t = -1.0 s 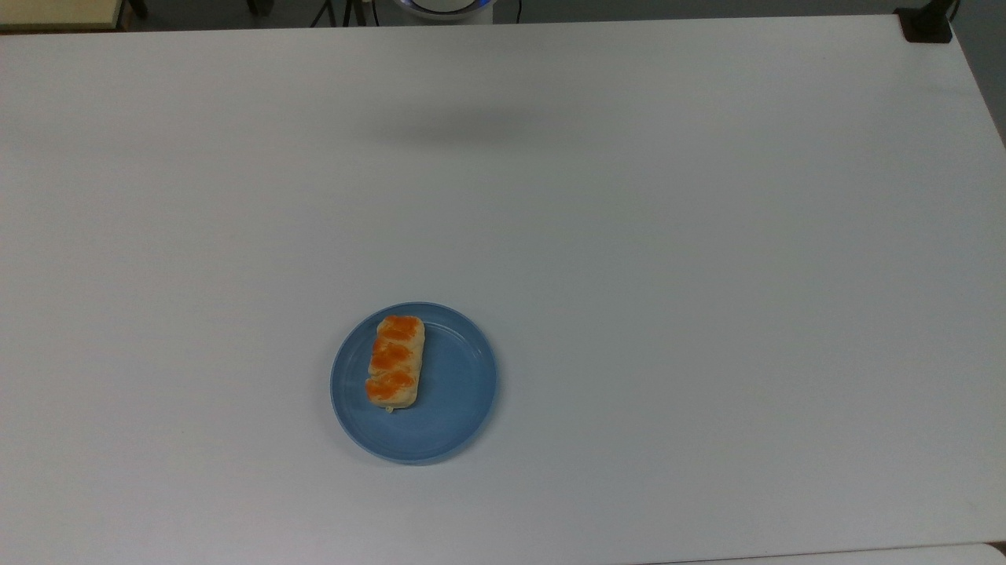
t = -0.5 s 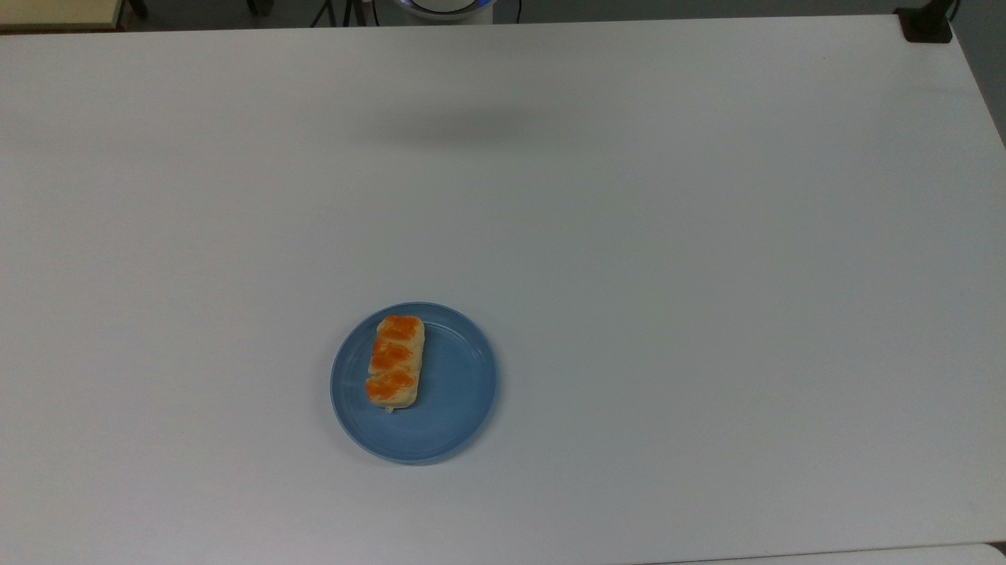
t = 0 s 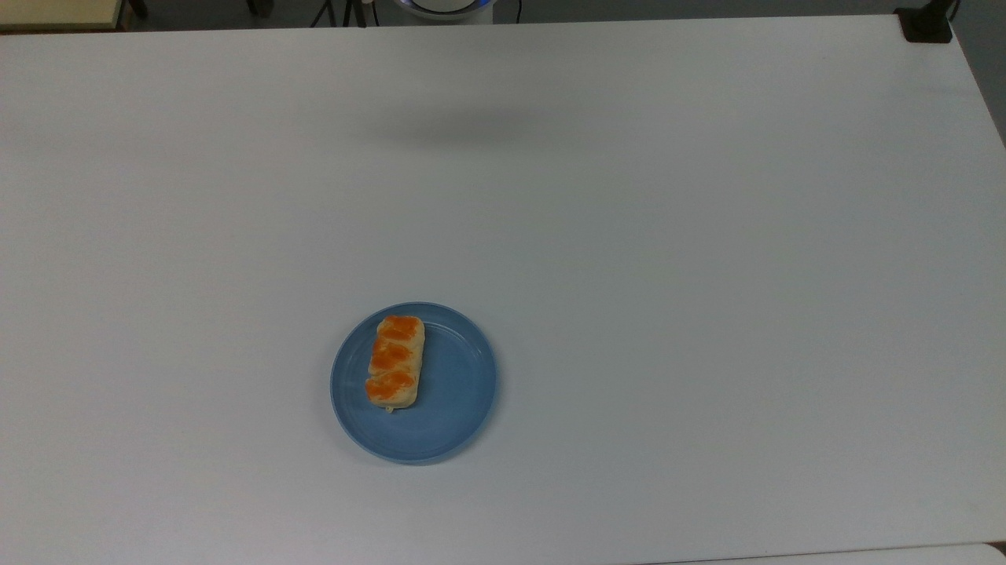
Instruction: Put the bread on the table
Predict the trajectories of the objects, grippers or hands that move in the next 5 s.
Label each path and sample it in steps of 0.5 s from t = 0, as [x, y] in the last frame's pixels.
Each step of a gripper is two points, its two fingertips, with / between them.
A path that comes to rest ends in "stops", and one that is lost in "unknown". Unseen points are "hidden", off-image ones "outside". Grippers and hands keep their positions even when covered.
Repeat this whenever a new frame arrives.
golden bread roll: [396, 363] [396, 363] [396, 363] [396, 363] [396, 363] [397, 364] [399, 367] [376, 333] [379, 174] [407, 185] [432, 206]
gripper: [272, 16]/[360, 24] [267, 51]/[356, 56] [285, 158]/[370, 163] [358, 272]/[433, 286] [367, 323]/[439, 340] [370, 337]/[436, 351] [389, 351]/[416, 356] [367, 317]/[394, 324] [362, 153]/[390, 152] [388, 150]/[413, 146] [419, 192]/[443, 191]

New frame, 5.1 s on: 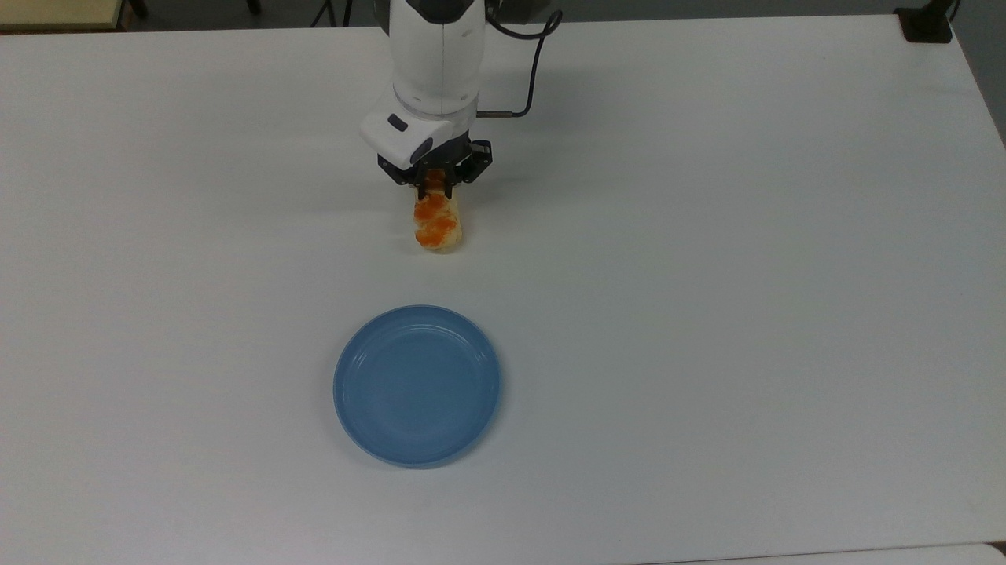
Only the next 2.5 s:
gripper: [422, 195]/[446, 194] [406, 197]/[458, 196] [377, 186]/[447, 188] [276, 57]/[361, 72] [225, 10]/[316, 19] [244, 17]/[335, 23]

